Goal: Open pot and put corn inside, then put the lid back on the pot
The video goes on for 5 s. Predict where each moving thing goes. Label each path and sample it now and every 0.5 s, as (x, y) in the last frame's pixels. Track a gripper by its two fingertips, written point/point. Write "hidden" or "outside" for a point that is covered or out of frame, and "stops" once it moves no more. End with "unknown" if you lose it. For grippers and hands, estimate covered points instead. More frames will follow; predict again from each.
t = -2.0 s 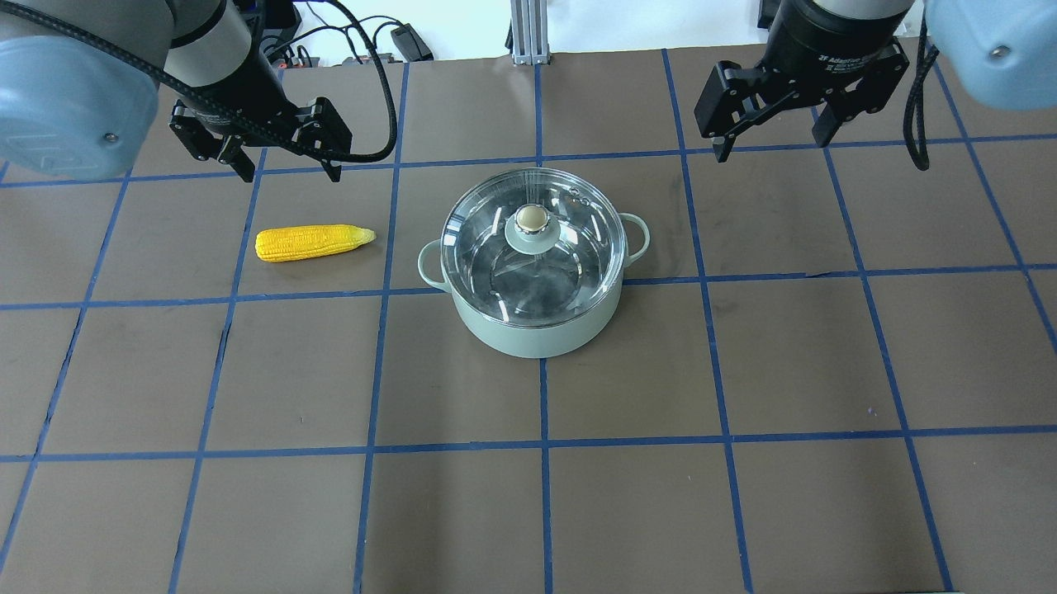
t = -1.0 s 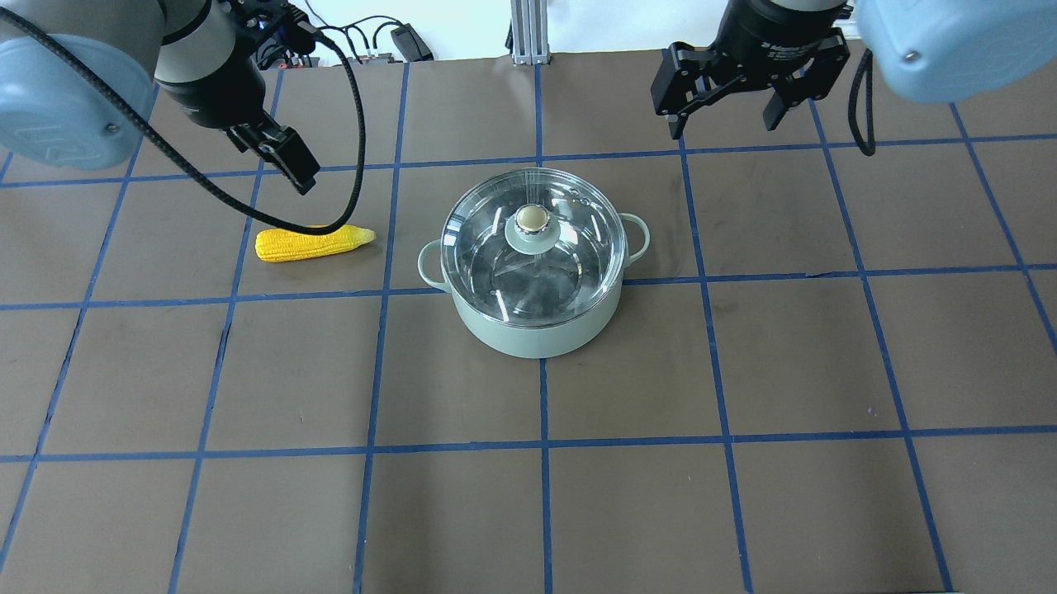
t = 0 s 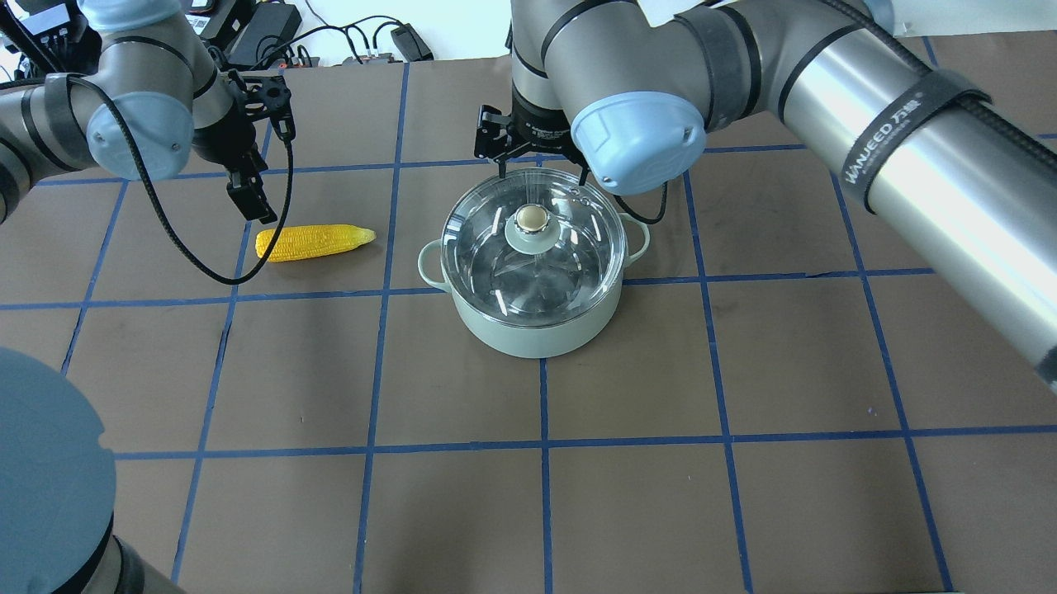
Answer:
yellow corn cob: (312, 243) (312, 243) (312, 243) (305, 242) (282, 241) (271, 214) (316, 196) (386, 175) (481, 186) (526, 215) (538, 232)
glass pot lid with knob: (533, 246) (533, 246) (533, 246) (533, 246) (533, 246) (538, 237) (584, 206) (685, 174) (766, 167) (803, 170) (803, 170)
robot's left gripper: (262, 173)/(271, 220) (287, 212)/(291, 255) (301, 232)/(300, 274) (302, 236)/(299, 276) (276, 237)/(274, 258) (255, 207)/(253, 228) (302, 189)/(300, 209) (369, 170)/(367, 191) (464, 177)/(462, 199) (505, 205)/(502, 227) (514, 214)/(511, 249)
robot's right gripper: (509, 172)/(581, 179) (496, 199)/(565, 209) (501, 218)/(568, 227) (516, 235)/(562, 241) (520, 233)/(555, 237) (519, 222)/(556, 226) (567, 184)/(606, 183) (666, 155)/(708, 151) (755, 149)/(798, 143) (797, 151)/(841, 144) (798, 152)/(841, 145)

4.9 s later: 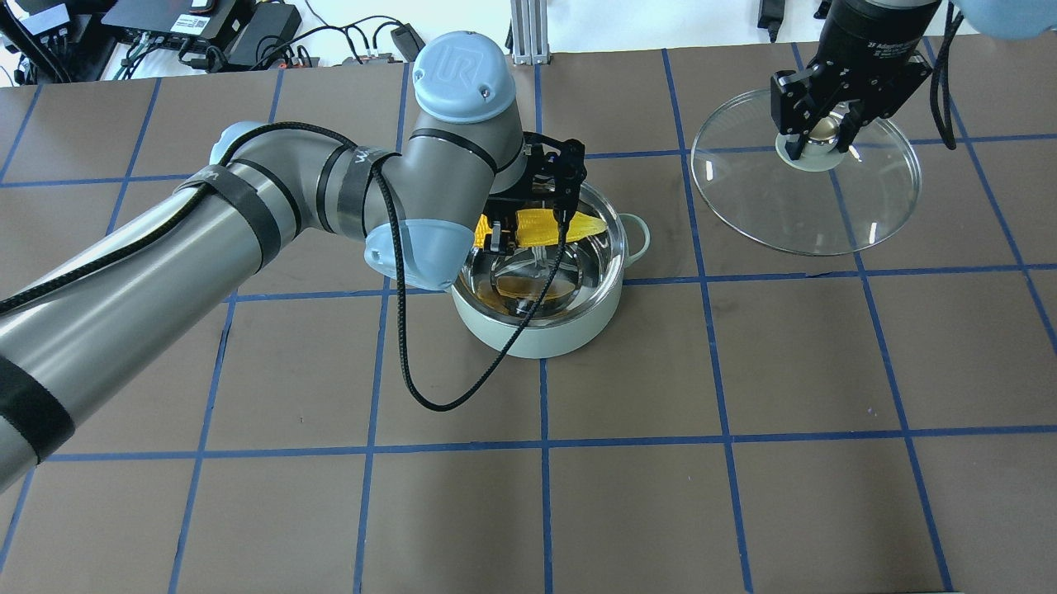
yellow corn cob: (538, 228) (537, 246) stops
glass pot lid with knob: (804, 170) (801, 170) (770, 168) (698, 171) (620, 185) (549, 202) (537, 218) (533, 232) (531, 244) stops
robot's left gripper: (515, 218)/(512, 240) (511, 198)/(507, 254) (488, 181)/(498, 238) (402, 146)/(441, 193) (322, 147)/(387, 163) (307, 168)/(377, 160) (245, 160)/(317, 163) (211, 171)/(283, 169) (203, 177)/(275, 175) (181, 175)/(256, 170) (183, 172)/(258, 162)
robot's right gripper: (798, 152)/(841, 145) (796, 152)/(839, 145) (773, 150)/(817, 145) (688, 151)/(730, 147) (600, 169)/(640, 168) (533, 184)/(571, 187) (511, 205)/(549, 208) (507, 222)/(545, 224) (515, 232)/(552, 233) stops

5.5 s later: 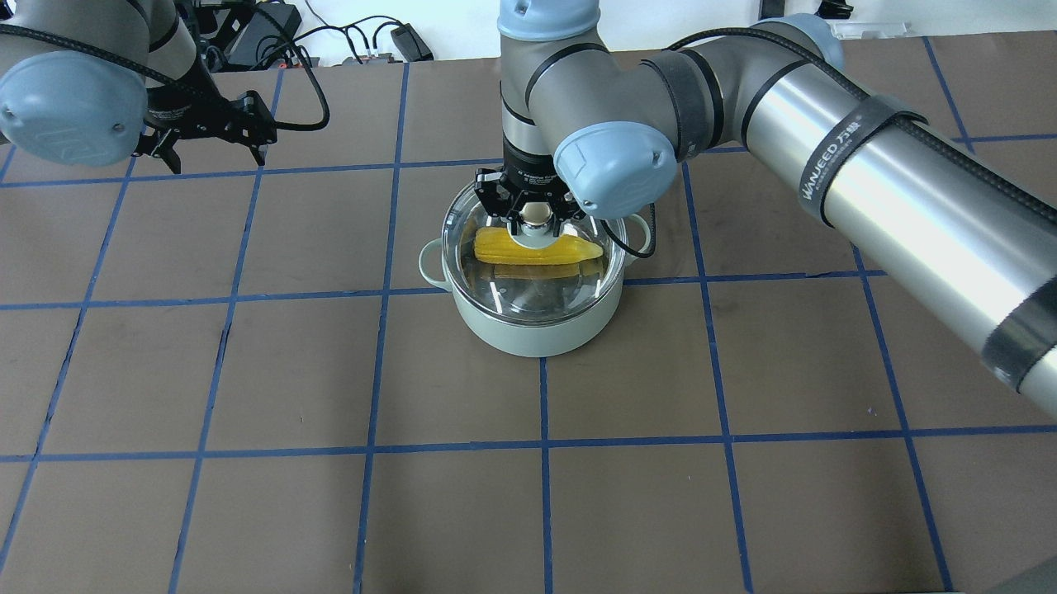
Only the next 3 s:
robot's left gripper: (183, 168)/(259, 160) (219, 156)/(293, 142) (269, 152)/(344, 140) (279, 144)/(358, 134) (276, 167)/(356, 157) stops
robot's right gripper: (520, 230)/(557, 231) (510, 225)/(562, 227) (562, 171)/(634, 170) (690, 156)/(775, 144) (722, 164)/(812, 149) stops

